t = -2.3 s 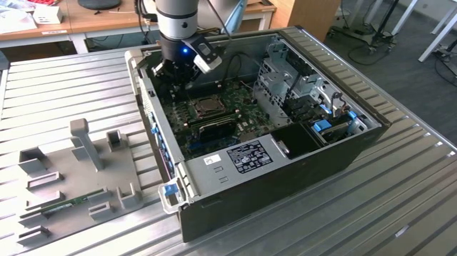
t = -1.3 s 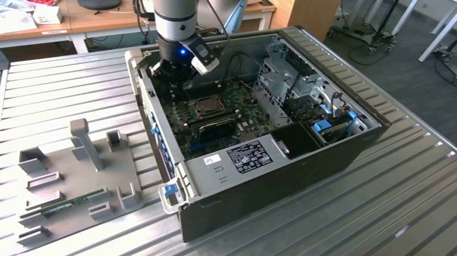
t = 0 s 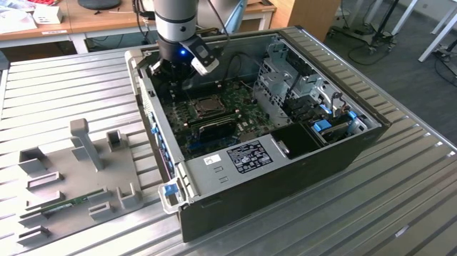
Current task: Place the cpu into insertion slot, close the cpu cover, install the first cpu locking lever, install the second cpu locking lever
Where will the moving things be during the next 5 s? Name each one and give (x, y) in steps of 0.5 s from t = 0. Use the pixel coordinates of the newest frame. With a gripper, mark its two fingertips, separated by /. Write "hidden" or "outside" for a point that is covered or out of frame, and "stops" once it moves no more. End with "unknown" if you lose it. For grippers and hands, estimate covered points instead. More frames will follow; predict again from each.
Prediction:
metal cpu locking lever: (188, 92) (188, 92) (188, 92) (189, 92) (190, 91) (191, 91) (192, 90) (195, 90) (198, 90) (201, 90) (202, 90)
gripper: (180, 89)/(180, 89) (181, 89)/(180, 89) (182, 88)/(182, 88) (184, 88)/(184, 88) (186, 88)/(186, 88) (188, 87)/(187, 87) (190, 87)/(189, 87) (191, 86)/(191, 87) stops

